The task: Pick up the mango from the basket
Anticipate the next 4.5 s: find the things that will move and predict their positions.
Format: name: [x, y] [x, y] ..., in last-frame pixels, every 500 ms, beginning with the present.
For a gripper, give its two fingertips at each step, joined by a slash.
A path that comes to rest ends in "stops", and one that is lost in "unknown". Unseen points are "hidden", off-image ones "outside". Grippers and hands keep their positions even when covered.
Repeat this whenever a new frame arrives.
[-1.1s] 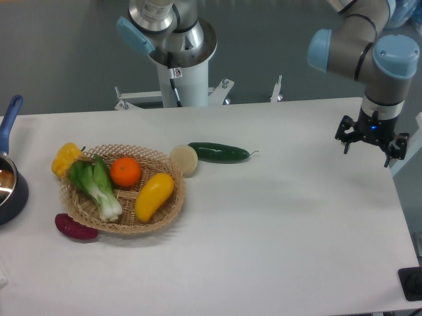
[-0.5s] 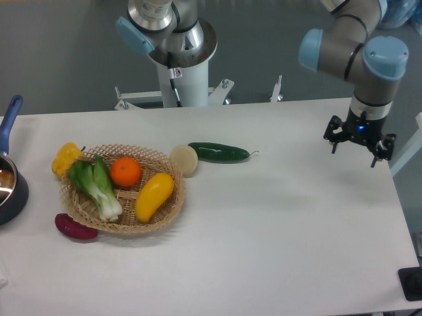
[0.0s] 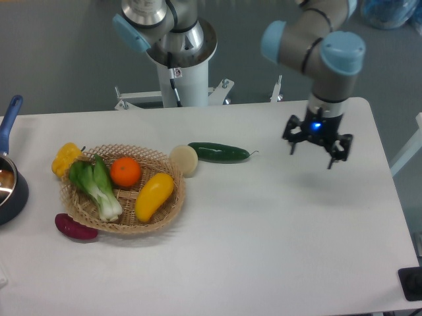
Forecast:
yellow mango: [154, 196] [154, 196] [154, 196] [154, 196] [153, 196] [153, 196] [152, 196] [152, 194] [158, 192] [207, 182]
gripper: [330, 165]/[295, 152] [269, 182]/[236, 166] [212, 182]/[182, 164] [175, 187]/[147, 167] [167, 193]/[140, 173] [167, 197]/[140, 177] [163, 200]/[137, 181] [158, 194]/[151, 189] [159, 194]/[151, 189] [204, 183]/[193, 178]

